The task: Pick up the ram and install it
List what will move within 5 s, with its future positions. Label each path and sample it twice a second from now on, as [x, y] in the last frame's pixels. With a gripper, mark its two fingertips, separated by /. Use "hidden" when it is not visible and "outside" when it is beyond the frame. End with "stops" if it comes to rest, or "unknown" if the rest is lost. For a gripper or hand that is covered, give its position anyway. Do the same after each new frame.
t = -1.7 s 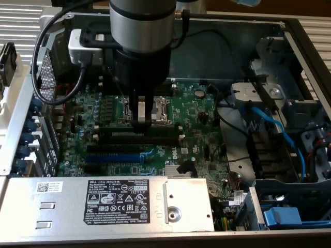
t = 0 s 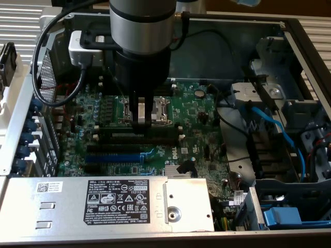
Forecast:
gripper: [140, 136]/[140, 137] [140, 136]/[140, 138] [140, 135]/[140, 139] [140, 135]/[140, 139] [140, 135]/[140, 139] [140, 133]/[140, 138] [140, 129]/[140, 134] [140, 128]/[140, 133] stops

